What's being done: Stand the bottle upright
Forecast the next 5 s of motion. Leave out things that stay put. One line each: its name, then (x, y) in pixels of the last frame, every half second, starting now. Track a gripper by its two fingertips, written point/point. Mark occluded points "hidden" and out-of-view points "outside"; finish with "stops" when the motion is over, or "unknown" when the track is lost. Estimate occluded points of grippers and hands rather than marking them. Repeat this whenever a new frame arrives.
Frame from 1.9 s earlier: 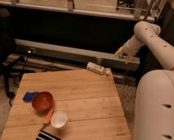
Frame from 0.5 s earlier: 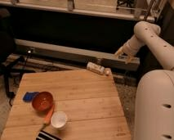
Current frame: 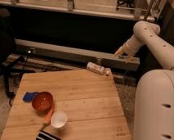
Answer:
robot's right gripper: (113, 56)/(126, 62) (106, 58)/(118, 60) (108, 60)/(116, 60) (108, 60)/(116, 60) (109, 60)/(117, 59) (113, 60)/(120, 54) (110, 67)/(117, 60) (104, 71)/(110, 63) (105, 73)/(110, 66) (105, 75)/(110, 68) (106, 76)/(110, 69)

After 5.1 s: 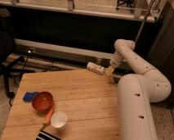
robot's right gripper: (105, 76)/(110, 68) (104, 77)/(108, 69) (104, 78)/(108, 71) (103, 78)/(107, 71) (103, 77)/(107, 69) (103, 77)/(107, 69) (103, 77)/(107, 69) (103, 75)/(107, 67) (103, 73)/(105, 64) (104, 76)/(105, 66) (103, 78)/(105, 68)

